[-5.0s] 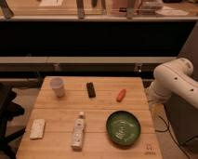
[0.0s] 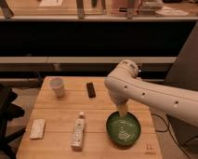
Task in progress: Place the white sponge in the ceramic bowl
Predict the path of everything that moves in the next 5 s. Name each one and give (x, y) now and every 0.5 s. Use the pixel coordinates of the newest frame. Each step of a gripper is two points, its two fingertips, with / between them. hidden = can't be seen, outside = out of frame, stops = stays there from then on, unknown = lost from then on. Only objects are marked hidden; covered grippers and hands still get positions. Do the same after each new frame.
robot's right gripper: (123, 116)/(111, 95) (121, 117)/(107, 96) (122, 118)/(107, 98) (118, 120)/(102, 101) (118, 122)/(101, 103) (118, 124)/(100, 106) (118, 126)/(99, 110) (116, 130)/(96, 114) (118, 133)/(96, 118) (116, 137)/(94, 122) (113, 137)/(90, 124)

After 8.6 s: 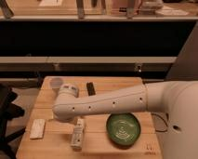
robot's right gripper: (75, 125)/(51, 121) (74, 128)/(50, 124) (71, 129)/(47, 127) (64, 121)/(40, 122) (55, 117)/(30, 119) (62, 120)/(38, 121) (59, 123)/(35, 124) (62, 126)/(39, 127) (61, 129)/(38, 131) (60, 131)/(37, 133) (61, 132)/(37, 135)

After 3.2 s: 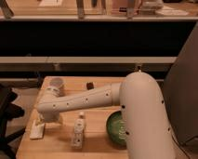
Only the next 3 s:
robot's right gripper: (61, 125)/(38, 126) (60, 127)/(37, 129) (61, 129)/(38, 132) (61, 132)/(37, 134) (61, 133)/(38, 135) (61, 134)/(38, 135) (56, 134)/(44, 135)

